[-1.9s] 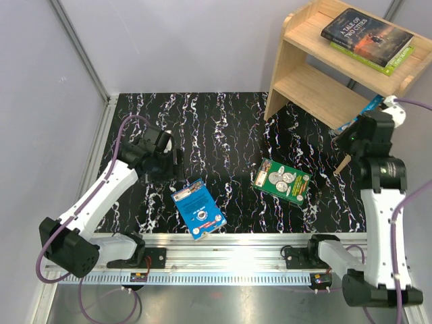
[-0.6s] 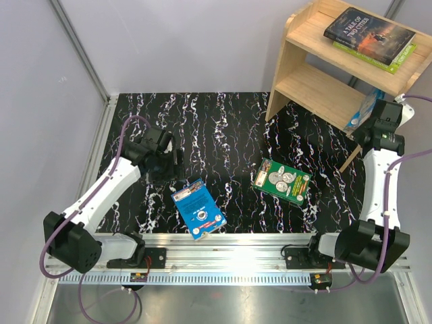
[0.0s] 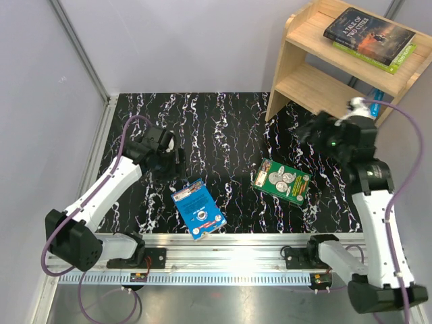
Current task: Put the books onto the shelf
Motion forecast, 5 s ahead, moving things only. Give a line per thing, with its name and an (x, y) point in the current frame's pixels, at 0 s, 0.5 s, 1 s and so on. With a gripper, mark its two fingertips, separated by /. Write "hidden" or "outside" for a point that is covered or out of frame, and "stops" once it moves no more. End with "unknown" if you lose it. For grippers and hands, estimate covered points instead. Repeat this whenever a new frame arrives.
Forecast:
orange and blue Treehouse book: (198, 209) (198, 209) (198, 209) (196, 211) (193, 208) (194, 184) (201, 176) (200, 169) (199, 169) (193, 171) (197, 176)
robot's left gripper: (169, 182)/(188, 179) (169, 197)/(189, 194) (175, 221)/(193, 215) (186, 231)/(202, 221) (182, 225)/(198, 216) (179, 197)/(191, 185) (185, 191)/(192, 179) (186, 190)/(193, 179) (190, 181)/(191, 180) (181, 178)/(183, 177) (188, 185)/(191, 185)
robot's right gripper: (298, 130)/(318, 141) (240, 170)/(260, 176) (205, 195)/(223, 199) (202, 201)/(209, 203) (204, 198)/(204, 198) (204, 171)/(205, 171) (214, 165)/(214, 165) (217, 159)/(217, 159) (217, 165)/(217, 165) (209, 146)/(227, 158) (189, 161)/(211, 169)

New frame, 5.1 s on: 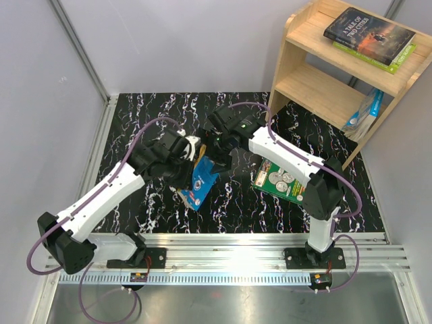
orange and blue Treehouse book: (198, 178) (191, 178) (203, 171) (212, 169) (217, 175) (212, 168) (215, 173) (216, 156) (217, 132) (216, 134) (215, 137)
robot's left gripper: (189, 187)/(192, 188) (190, 190)/(194, 193) (163, 173)/(188, 182) (172, 173)/(196, 179) (208, 163)/(211, 153) (212, 154)/(203, 144) (211, 156)/(211, 156) (213, 144)/(214, 143) (209, 124)/(210, 122) (205, 127)/(207, 125) (206, 130)/(207, 127)
robot's right gripper: (188, 164)/(210, 173) (193, 171)/(198, 174) (213, 168)/(218, 171) (212, 154)/(216, 157) (227, 167)/(229, 171) (219, 159)/(221, 162) (214, 147)/(219, 159) (231, 158)/(238, 173) (207, 162)/(220, 179) (234, 144)/(241, 162) (224, 150)/(234, 170)

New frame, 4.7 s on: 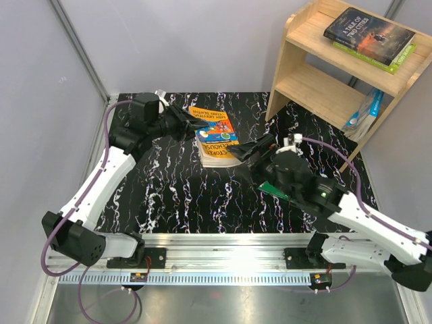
orange and blue Treehouse book: (216, 136) (214, 138) (229, 134) (285, 118) (319, 114) (342, 125) (344, 117) (349, 109) hidden hidden hidden
robot's left gripper: (206, 127)/(207, 125) (205, 130)/(206, 127) (207, 135)/(210, 127) (194, 170)/(207, 156) (186, 177)/(199, 165) (185, 179)/(198, 167) (184, 179)/(197, 168) (180, 185)/(193, 173) (180, 192)/(193, 180) (176, 202)/(189, 190) (172, 206)/(186, 195)
robot's right gripper: (228, 147)/(236, 167) (222, 147)/(229, 160) (231, 142)/(234, 147) (290, 111)/(294, 117) (320, 112)/(326, 116) (345, 124)/(352, 127) (336, 110)/(342, 113) (349, 95)/(355, 98) (365, 98)/(372, 101) (357, 100)/(364, 101) (357, 103)/(363, 105)

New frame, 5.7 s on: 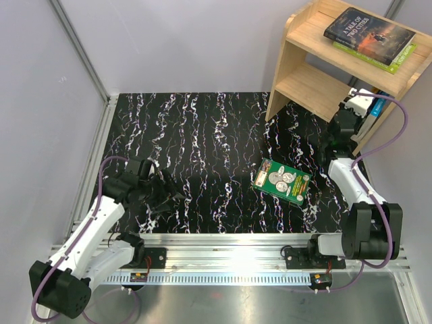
green book with coins on cover: (281, 182) (281, 182) (281, 182) (281, 182) (281, 182) (278, 181) (262, 178) (245, 175) (245, 174) (243, 174) (239, 177)
robot's left gripper: (171, 206)/(185, 196) (171, 205)/(185, 195) (172, 204)/(186, 194) (175, 200)/(190, 189) (186, 194)/(202, 184) (183, 194)/(199, 184) (183, 197)/(199, 187) (189, 195)/(204, 185) (204, 191)/(219, 181) (223, 189)/(236, 179) (230, 194)/(240, 182)
robot's right gripper: (357, 108)/(366, 113) (354, 113)/(364, 119) (343, 122)/(354, 129) (295, 145)/(309, 152) (286, 175)/(301, 184) (296, 174)/(310, 185) (266, 182)/(279, 191) (237, 174)/(254, 181) (260, 160)/(278, 165) (247, 166)/(262, 171) (249, 170)/(250, 170)

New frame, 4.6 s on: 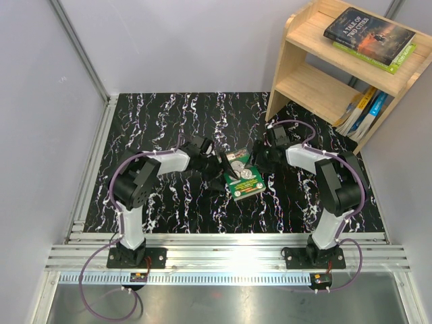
green book with coins on cover: (242, 174) (238, 178) (229, 174) (235, 183) (238, 188) (237, 189) (233, 186) (229, 187) (226, 190) (223, 193) (219, 189)
robot's left gripper: (226, 189)/(238, 179) (230, 194)/(240, 182) (214, 189)/(221, 176) (213, 178)/(214, 164) (211, 176)/(217, 165) (210, 189)/(219, 179) (216, 196)/(227, 187) (212, 197)/(221, 188) (209, 192)/(217, 181) (212, 186)/(215, 181) (211, 176)/(213, 174)
robot's right gripper: (245, 167)/(257, 172) (249, 169)/(249, 169) (239, 165)/(239, 165) (239, 172)/(239, 172) (239, 168)/(254, 181) (243, 189)/(260, 200) (242, 182)/(242, 183) (240, 183)/(241, 184) (240, 188)/(241, 188) (232, 188)/(233, 189) (223, 173)/(240, 183)

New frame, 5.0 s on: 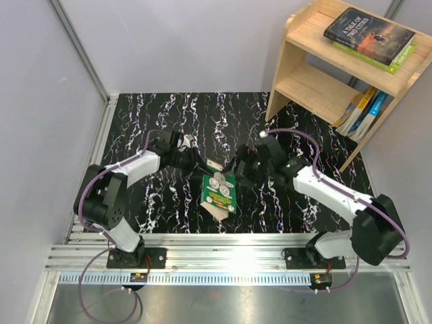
green book with coins on cover: (219, 189) (209, 187) (204, 189) (216, 178) (255, 150) (293, 122) (325, 107) (341, 105) (341, 103) stops
robot's left gripper: (211, 176)/(213, 174) (200, 170)/(204, 168) (198, 177)/(202, 176) (198, 174)/(202, 172) (175, 178)/(196, 170) (163, 187)/(186, 181) (163, 188)/(186, 182) (163, 189)/(185, 184) (163, 195)/(185, 189) stops
robot's right gripper: (223, 173)/(240, 183) (194, 199)/(218, 187) (194, 206)/(213, 192) (203, 201)/(208, 197) (251, 170)/(258, 169) (281, 128)/(288, 129) (316, 116)/(323, 118) (333, 113)/(338, 116) (341, 107)/(346, 111) (338, 97)/(353, 108) (331, 93)/(353, 108)

